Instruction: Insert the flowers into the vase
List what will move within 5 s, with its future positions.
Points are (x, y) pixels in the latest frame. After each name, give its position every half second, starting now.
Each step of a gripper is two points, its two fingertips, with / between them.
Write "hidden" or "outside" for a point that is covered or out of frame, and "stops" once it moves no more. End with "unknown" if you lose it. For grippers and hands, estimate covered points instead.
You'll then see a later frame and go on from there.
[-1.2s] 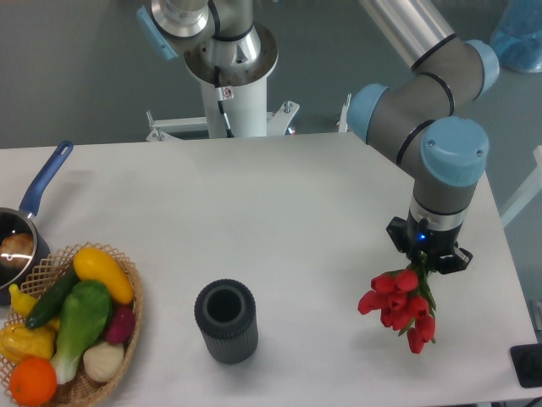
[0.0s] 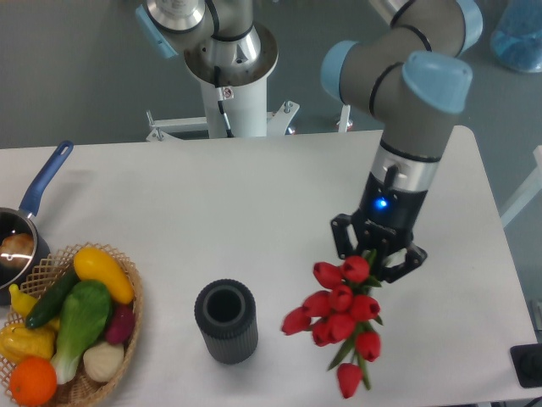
red tulip bouquet: (340, 317) (273, 287) (230, 240) (200, 242) (196, 252) (200, 264) (212, 273) (220, 281) (219, 290) (216, 299) (216, 299)
gripper: (357, 290)/(357, 290) (286, 286)/(286, 286) (239, 254)/(239, 254) (209, 257)/(209, 257) (204, 265)/(204, 265) (207, 277)/(207, 277) (215, 287)/(213, 285) (228, 291)/(225, 287) (246, 307)/(220, 275) (259, 309)/(222, 264) (315, 294)/(272, 257)

